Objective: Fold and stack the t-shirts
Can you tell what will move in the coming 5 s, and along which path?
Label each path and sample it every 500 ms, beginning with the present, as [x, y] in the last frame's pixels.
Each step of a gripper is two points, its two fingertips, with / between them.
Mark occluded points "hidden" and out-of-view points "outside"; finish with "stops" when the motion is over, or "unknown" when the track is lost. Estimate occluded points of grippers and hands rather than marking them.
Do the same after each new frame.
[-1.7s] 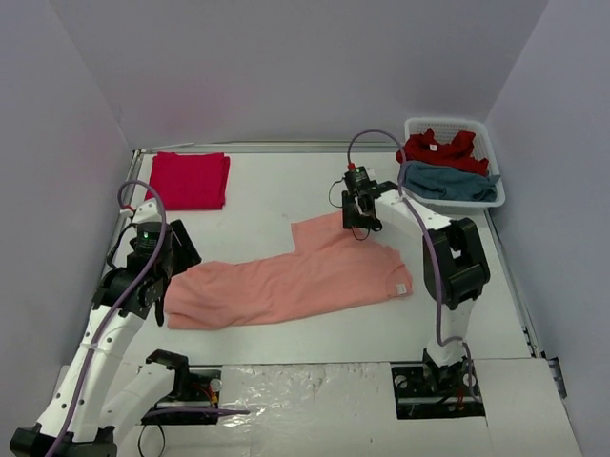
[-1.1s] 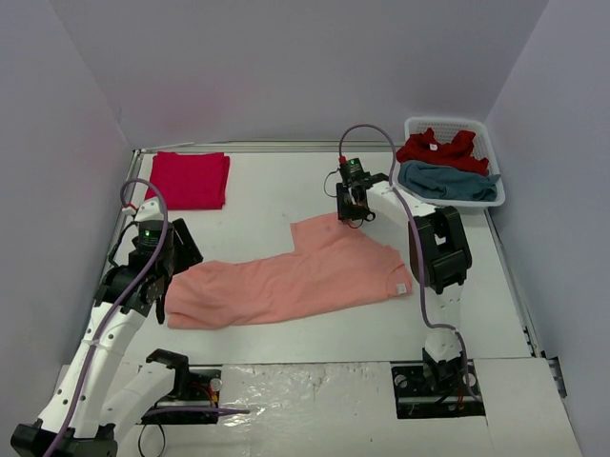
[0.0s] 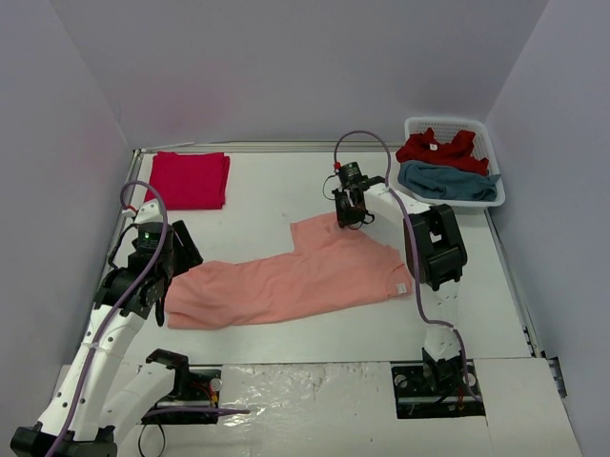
salmon pink t-shirt: [297, 279] [297, 279] [297, 279] [297, 279] [297, 279] [298, 278] [298, 278] [298, 278] [299, 276] [309, 270] [311, 269]
robot's left gripper: [174, 259]/[193, 250] [174, 259]/[193, 251] [174, 258]/[193, 250] [175, 258]/[194, 250] [176, 258]/[195, 250] [176, 258]/[195, 250] [176, 258]/[195, 250] [176, 258]/[195, 250] [177, 259]/[197, 251] [186, 273]/[205, 265] [186, 275]/[204, 266]
robot's right gripper: [341, 225]/[341, 225] [339, 223]/[346, 223] [339, 222]/[348, 222] [343, 222]/[344, 222] [346, 223]/[346, 223] [351, 209]/[352, 209] [346, 219]/[353, 219] [347, 223]/[349, 223] [352, 219]/[352, 219] [367, 204]/[367, 204] [367, 208]/[367, 208]

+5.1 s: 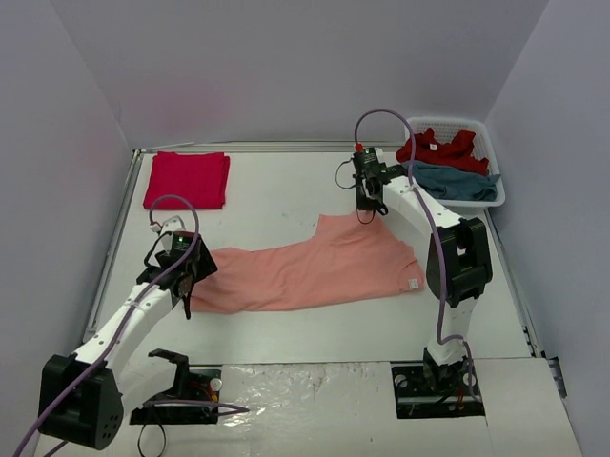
salmon pink t-shirt: [311, 269] [311, 269] [310, 269] [309, 269] [307, 261] [305, 248] [302, 235] [304, 238] [307, 227] [307, 198] [304, 208]
robot's left gripper: [187, 273]/[205, 264] [188, 270]/[206, 262] [198, 261]/[204, 258] [202, 260]/[202, 260] [201, 221]/[201, 221] [189, 204]/[189, 204] [162, 218]/[162, 218] [164, 182]/[164, 182] [182, 158]/[182, 158] [177, 161]/[177, 161] [145, 180]/[145, 180]
robot's right gripper: [367, 208]/[367, 208] [367, 209]/[367, 209] [367, 211]/[367, 211] [367, 211]/[367, 211] [367, 196]/[367, 196] [391, 162]/[391, 162] [446, 174]/[446, 174] [446, 124]/[446, 124] [396, 119]/[396, 119] [416, 111]/[416, 111] [467, 132]/[467, 132]

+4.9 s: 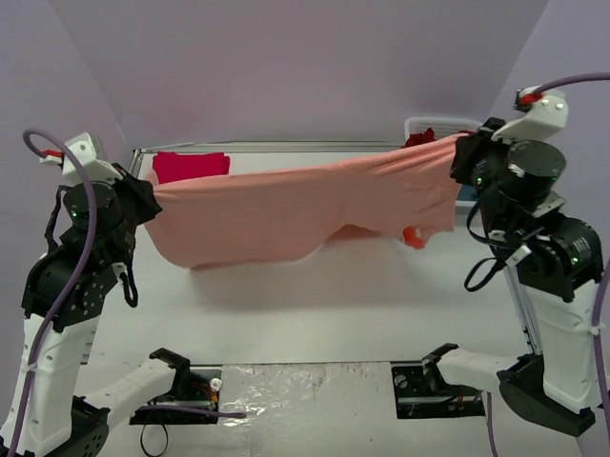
salmon pink t-shirt: [303, 205] [309, 227] [315, 249] [316, 256] [316, 256] [316, 256] [316, 256] [317, 255] [321, 250] [325, 245] [328, 243]
robot's left gripper: [147, 183]/[147, 183] [157, 139]/[157, 139] [185, 160]/[213, 155] [178, 164]/[212, 159] [179, 211]/[213, 201] [180, 232]/[213, 222] [182, 231]/[214, 221] [185, 231]/[217, 220] [188, 232]/[220, 222] [191, 232]/[223, 224] [194, 233]/[226, 225]
robot's right gripper: [459, 137]/[459, 137] [456, 84]/[456, 84] [382, 121]/[413, 123] [367, 141]/[400, 141] [353, 166]/[353, 166] [341, 188]/[341, 188] [352, 191]/[352, 191] [352, 194]/[352, 194] [374, 188]/[374, 188] [381, 182]/[381, 182] [386, 179]/[386, 179]

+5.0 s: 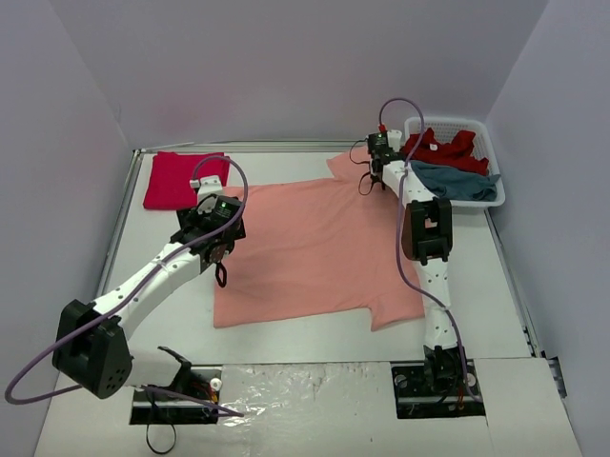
folded crimson t-shirt: [187, 181] [187, 181] [187, 181] [187, 181] [187, 181] [187, 181] [187, 181] [185, 177] [183, 174] [178, 172] [177, 172]
robot's left gripper: [194, 233]/[226, 225] [196, 226]/[229, 218] [194, 210]/[201, 207] [198, 188]/[198, 188] [188, 185]/[188, 185] [191, 197]/[191, 197] [192, 194]/[192, 194] [188, 191]/[188, 191] [185, 187]/[185, 187] [175, 187]/[175, 187] [174, 187]/[174, 187]
robot's right gripper: [386, 179]/[386, 179] [369, 174]/[369, 174] [344, 196]/[344, 196] [317, 244]/[317, 244] [305, 259]/[305, 259] [304, 262]/[304, 262] [305, 264]/[305, 264] stops

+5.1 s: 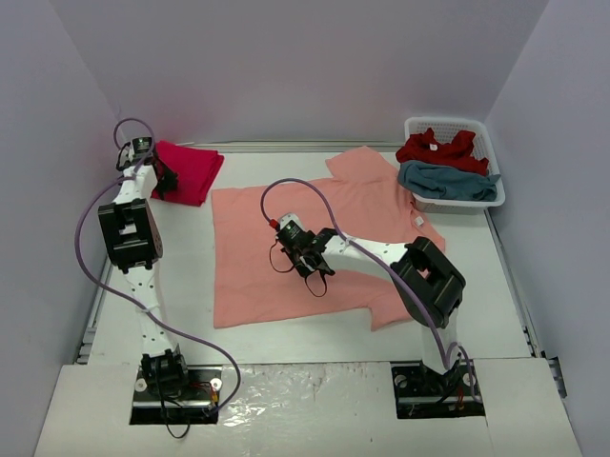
robot's left gripper: [174, 186]/[174, 186] [177, 154]/[177, 154] [197, 169]/[197, 169] [203, 168]/[203, 168] [200, 165]/[200, 165] [196, 165]/[196, 165] [193, 162]/[197, 157] [191, 134]/[201, 126] [194, 184]/[206, 178] [182, 227]/[196, 220] [187, 230]/[201, 224]
robot's right gripper: [306, 268]/[306, 268] [306, 269]/[306, 269] [304, 272]/[304, 272] [302, 273]/[302, 273] [301, 275]/[301, 275] [300, 275]/[300, 275] [300, 275]/[300, 275] [298, 274]/[298, 274] [288, 267]/[288, 267] [254, 293]/[254, 293] [238, 290]/[238, 290]

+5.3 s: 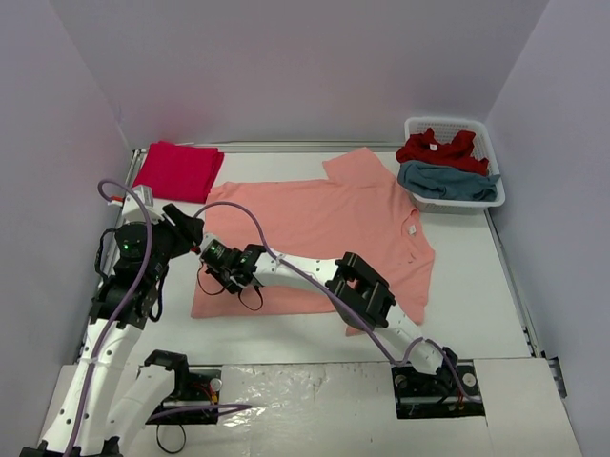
robot's left gripper: [187, 227]/[200, 221] [188, 223]/[202, 218] [188, 230]/[204, 223] [208, 247]/[223, 243] [213, 255]/[228, 251] [221, 258]/[236, 255] [223, 259]/[239, 256] [227, 260]/[242, 258] [229, 261]/[244, 260] [231, 263]/[247, 262] [233, 264]/[249, 263]
robot's right gripper: [232, 284]/[232, 284] [230, 276]/[230, 276] [236, 282]/[237, 281] [272, 287]/[273, 286] [324, 295]/[325, 295] [342, 326]/[343, 326] [348, 344]/[353, 344] [351, 338]/[356, 339] [358, 334]/[365, 338] [362, 329]/[371, 333] [369, 320]/[378, 325]

